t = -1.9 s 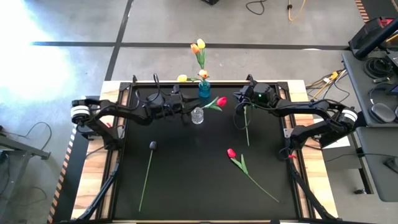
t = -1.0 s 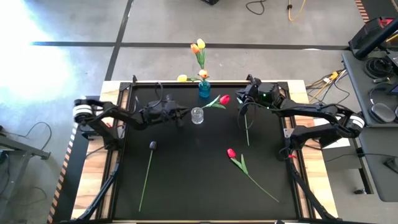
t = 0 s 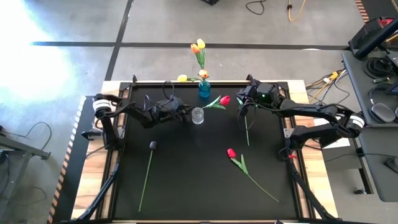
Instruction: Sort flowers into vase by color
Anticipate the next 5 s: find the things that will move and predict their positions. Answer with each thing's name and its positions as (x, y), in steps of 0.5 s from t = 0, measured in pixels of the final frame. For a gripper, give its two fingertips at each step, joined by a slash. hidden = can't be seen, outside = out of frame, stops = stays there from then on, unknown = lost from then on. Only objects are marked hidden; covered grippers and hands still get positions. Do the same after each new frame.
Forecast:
black tulip with leaves: (245, 111) (245, 111) (245, 111) (245, 111) (245, 111) (245, 111) (245, 111) (245, 111) (245, 111) (243, 99) (241, 87)
left gripper: (193, 106)/(192, 112) (192, 108)/(190, 114) (192, 108)/(190, 116) (193, 108)/(191, 117) (197, 108)/(194, 119) (197, 110)/(193, 120) (195, 113)/(190, 121) (192, 116)/(188, 122) (190, 117)/(188, 119) stops
right gripper: (236, 95)/(237, 93) (236, 95)/(237, 93) (236, 95)/(236, 93) (236, 95)/(236, 93) (236, 95)/(236, 93) (236, 96)/(238, 94) (238, 98)/(242, 95) (239, 101)/(245, 96) (240, 100)/(244, 98) (239, 92)/(242, 90) (238, 84)/(240, 83)

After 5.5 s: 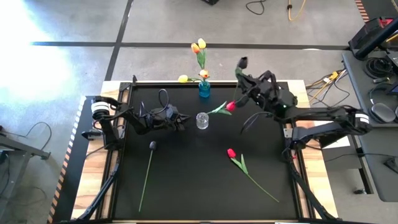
red tulip: (221, 110) (222, 110) (222, 110) (221, 111) (218, 118) (218, 119) (218, 118) (221, 115) stops
black tulip with leaves: (239, 75) (239, 75) (228, 76) (220, 81) (211, 89) (204, 93) (203, 93) (205, 92) stops
right gripper: (237, 77)/(239, 75) (237, 78)/(239, 76) (227, 78)/(229, 76) (221, 84)/(222, 82) (210, 92)/(212, 90) (205, 94)/(206, 92) (203, 100)/(205, 91) (209, 97)/(212, 88) (214, 98)/(215, 89) (218, 103)/(215, 92) (222, 112)/(221, 101)

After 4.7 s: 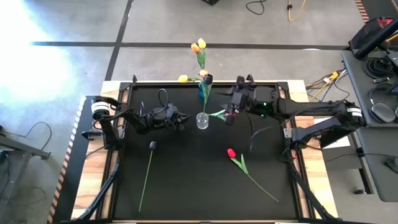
red tulip: (245, 170) (245, 170) (245, 170) (245, 170) (245, 170) (245, 170) (245, 170) (245, 170) (233, 164) (209, 144) (200, 123)
right gripper: (219, 105)/(215, 93) (223, 114)/(223, 103) (223, 112)/(223, 103) (233, 112)/(232, 104) (246, 130)/(247, 120) (239, 150)/(241, 141) (234, 163)/(240, 157) (236, 163)/(240, 160) (225, 160)/(227, 157) (202, 143)/(203, 140) (195, 122)/(196, 120)

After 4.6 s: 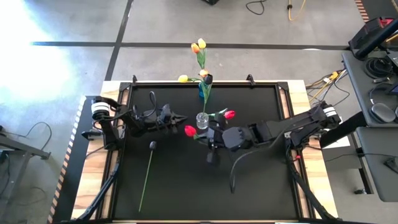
red tulip: (204, 139) (199, 119) (198, 98) (199, 92) (200, 95) (201, 97) (201, 98) (201, 100) (202, 102) (204, 103) (206, 105)
right gripper: (197, 139)/(198, 136) (194, 118)/(195, 116) (193, 97)/(194, 95) (195, 93)/(197, 91) (199, 96)/(201, 94) (200, 98)/(201, 96) (200, 99)/(201, 98) (200, 101)/(201, 99) (202, 102)/(203, 100) (203, 103)/(205, 101) (204, 105)/(207, 99)

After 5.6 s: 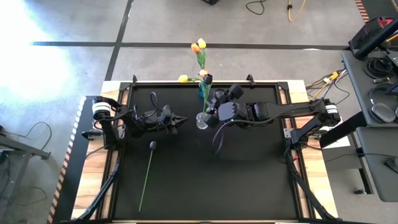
left gripper: (188, 117)/(188, 119) (188, 117)/(188, 119) (188, 117)/(188, 119) (188, 117)/(188, 119) (187, 117)/(187, 119) (184, 120)/(182, 122) (173, 132)/(167, 134) (164, 142)/(155, 144) (157, 149)/(152, 149) (154, 152)/(151, 152) (161, 135)/(159, 136)
right gripper: (206, 109)/(210, 97) (209, 107)/(211, 96) (215, 104)/(215, 93) (231, 98)/(228, 88) (238, 97)/(236, 94) (240, 105)/(240, 103) (240, 108)/(240, 106) stops

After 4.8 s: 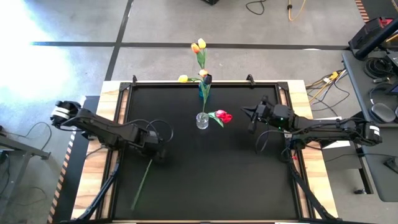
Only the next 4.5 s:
black tulip with bare stem: (147, 170) hidden (183, 86) (186, 88) (192, 92) (198, 95) (201, 98) (202, 101) (200, 101) (197, 101)
left gripper: (155, 152)/(153, 152) (170, 108)/(169, 110) (177, 88)/(177, 91) (184, 82)/(185, 85) (191, 86)/(191, 88) (197, 89)/(197, 91) (202, 93)/(202, 95) (202, 95)/(205, 99) (198, 93)/(204, 102) (195, 91)/(203, 104)

